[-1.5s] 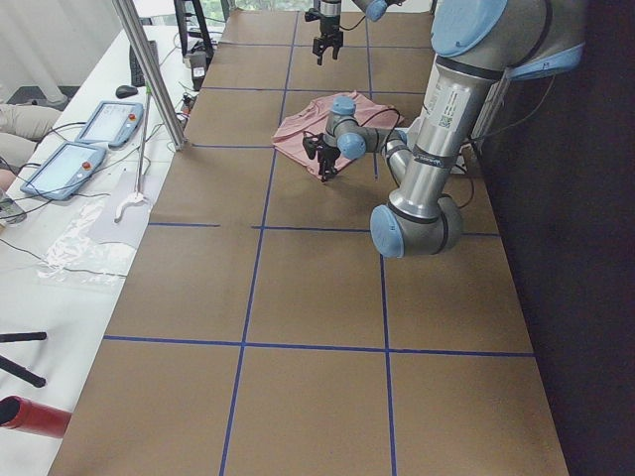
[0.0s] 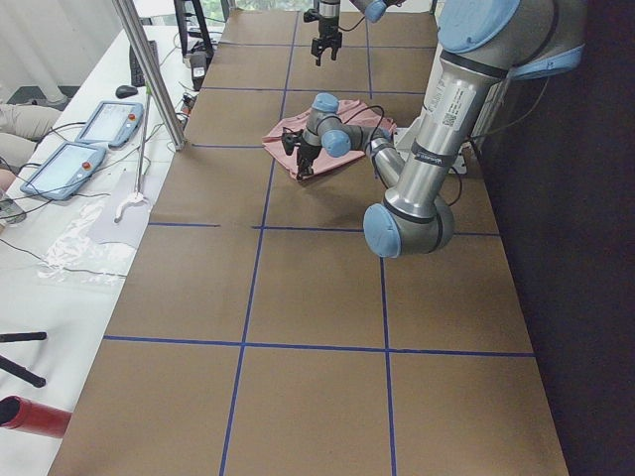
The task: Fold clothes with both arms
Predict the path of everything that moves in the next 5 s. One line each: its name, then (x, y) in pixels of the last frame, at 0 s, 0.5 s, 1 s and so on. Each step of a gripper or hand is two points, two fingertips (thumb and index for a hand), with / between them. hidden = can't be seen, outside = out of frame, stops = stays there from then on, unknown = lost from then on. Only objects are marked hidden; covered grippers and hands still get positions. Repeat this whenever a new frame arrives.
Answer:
pink shirt: (324, 137) (311, 144) (298, 152) (292, 156) stops
robot's left gripper: (300, 180)/(300, 180) (245, 175)/(245, 175) (223, 175)/(222, 173) (240, 170)/(239, 160) (247, 169)/(246, 159) stops
robot's right gripper: (319, 68)/(333, 63) (318, 67)/(332, 62) (317, 69)/(331, 64) (320, 93)/(332, 86) (336, 127)/(343, 116) (348, 136)/(350, 121) (351, 139)/(350, 123) (354, 142)/(352, 125) (353, 140)/(352, 123) (350, 127)/(349, 110) (347, 123)/(347, 108)

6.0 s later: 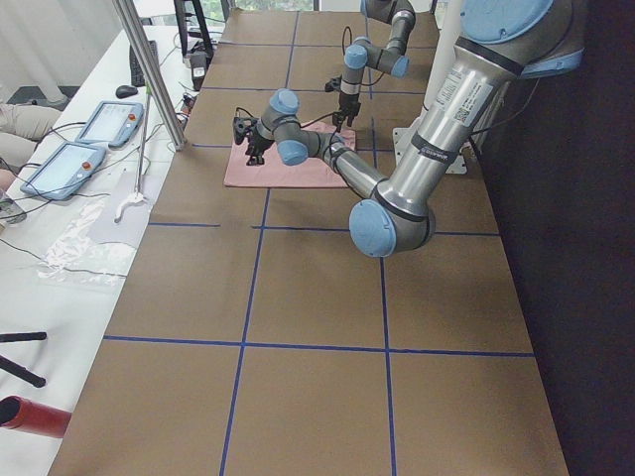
robot's left gripper: (249, 165)/(248, 156) (250, 165)/(248, 155) (249, 165)/(248, 155) (249, 165)/(248, 155) (252, 163)/(250, 153) (300, 151)/(296, 141) (337, 171)/(331, 158) (348, 179)/(341, 166) (358, 184)/(351, 173) (361, 186)/(355, 177) (358, 180)/(358, 179)

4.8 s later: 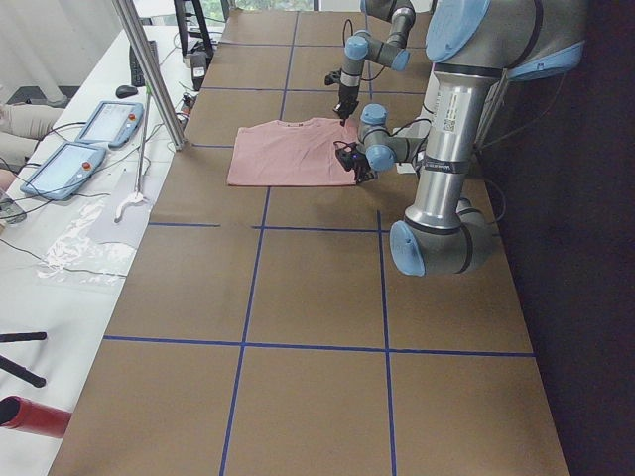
human hand on the left: outside outside (10, 107)/(14, 111) (27, 115)/(31, 119) (47, 122)/(51, 125) (52, 119)/(56, 121) stops
human hand on the right: outside outside outside outside (50, 117)/(55, 120) (58, 112)/(63, 112) (63, 108)/(69, 107) (61, 110)/(67, 109) stops
robot's left gripper: (360, 184)/(356, 179) (360, 170)/(360, 170) (360, 137)/(360, 137) (307, 139)/(307, 139) (274, 162)/(274, 162) (239, 177)/(238, 169) (245, 165)/(244, 155) (261, 158)/(261, 158) (249, 185)/(249, 185) (221, 237)/(222, 237) (236, 300)/(249, 279)
robot's right gripper: (344, 127)/(344, 126) (344, 125)/(344, 125) (351, 101)/(352, 100) (311, 101)/(312, 101) (280, 122)/(281, 122) (250, 123)/(257, 121) (244, 110)/(260, 108) (263, 97)/(278, 95) (274, 66)/(284, 61) (289, 29)/(292, 22) (302, 19)/(302, 11)

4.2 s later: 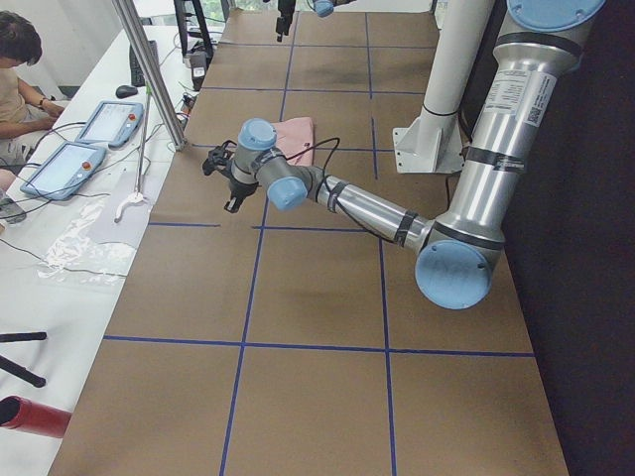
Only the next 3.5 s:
robot's left gripper: (235, 210)/(235, 210) (222, 271)/(228, 264) (250, 316)/(264, 284) (270, 331)/(281, 297) (270, 330)/(281, 296) (267, 325)/(279, 292) (266, 323)/(279, 290) (265, 319)/(278, 286)
robot's right gripper: (280, 46)/(286, 40) (297, 22)/(298, 13) (304, 19)/(304, 11) (308, 20)/(308, 12) stops

